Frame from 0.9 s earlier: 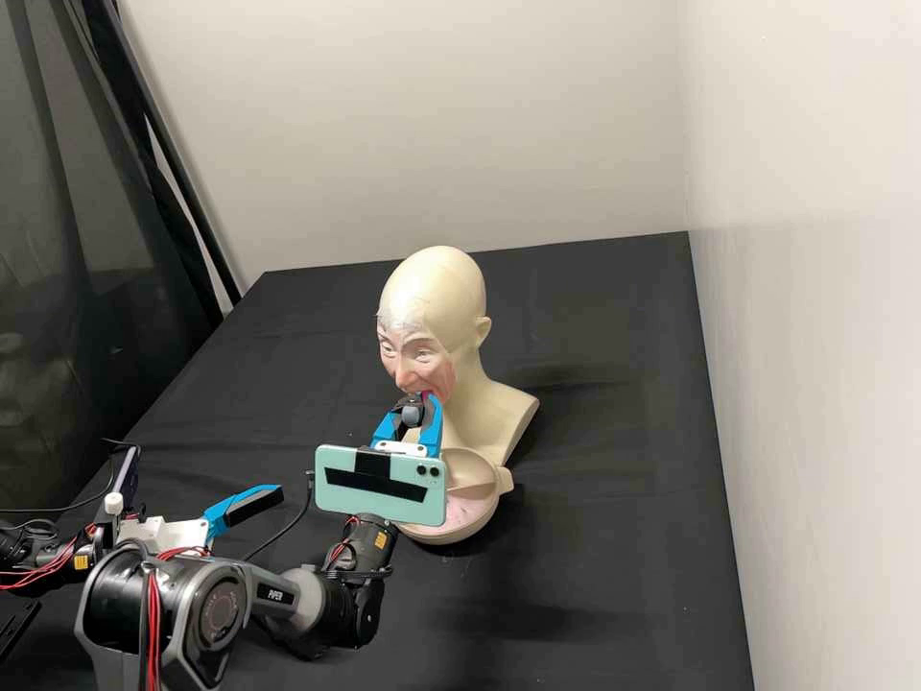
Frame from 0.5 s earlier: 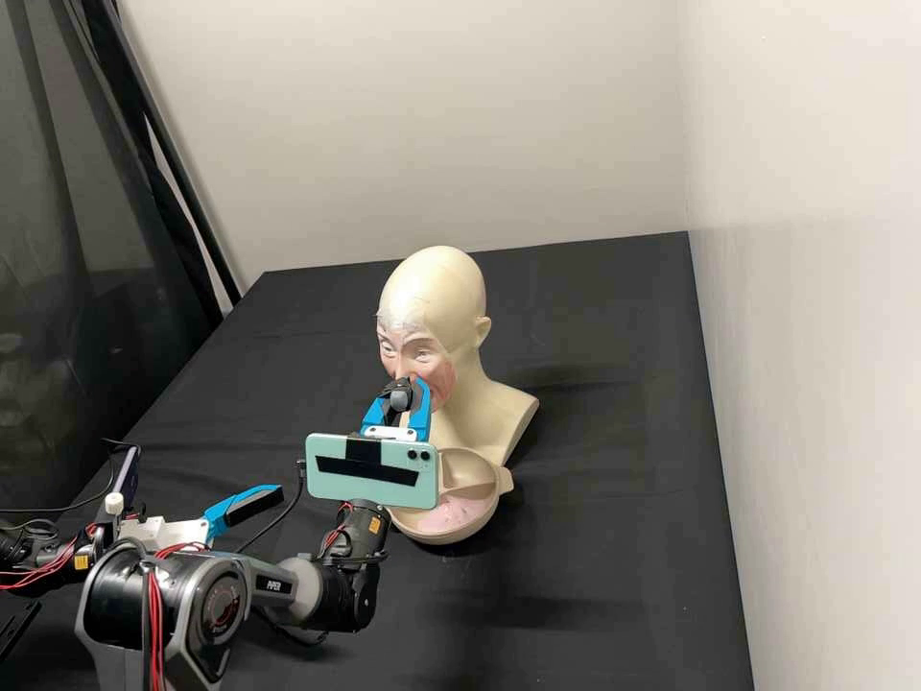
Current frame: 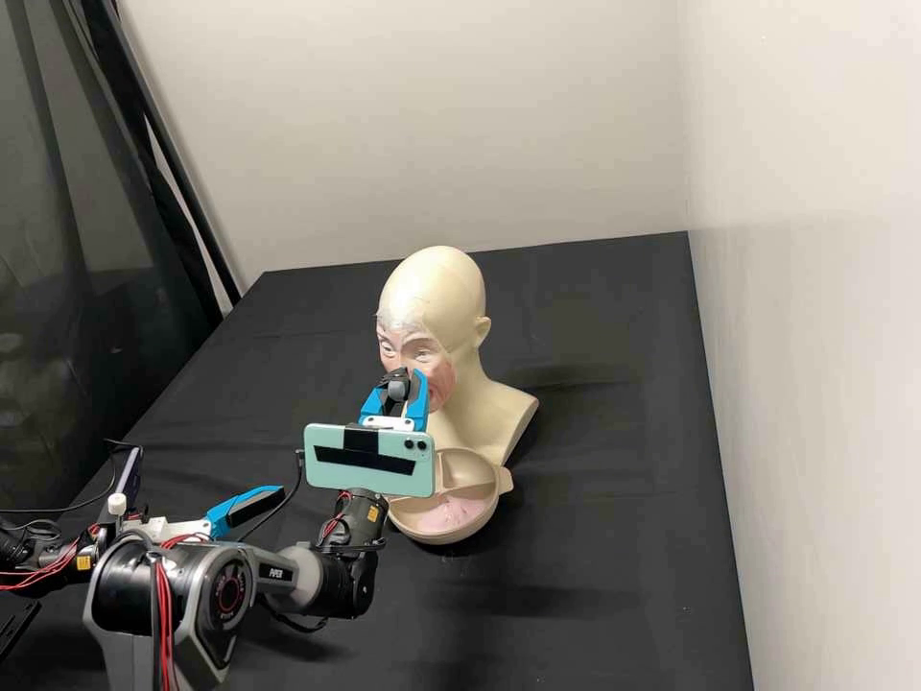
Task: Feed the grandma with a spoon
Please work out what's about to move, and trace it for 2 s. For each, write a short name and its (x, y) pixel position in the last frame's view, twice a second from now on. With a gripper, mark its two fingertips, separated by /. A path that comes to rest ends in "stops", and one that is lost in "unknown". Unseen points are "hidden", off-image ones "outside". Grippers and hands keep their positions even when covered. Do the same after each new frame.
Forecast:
spoon with gray handle: (399, 383) (398, 387) (398, 396) (395, 402) (390, 396)
right gripper: (391, 370)/(416, 370) (391, 374)/(416, 374) (392, 384)/(416, 384) (390, 391)/(413, 390) (386, 384)/(409, 383)

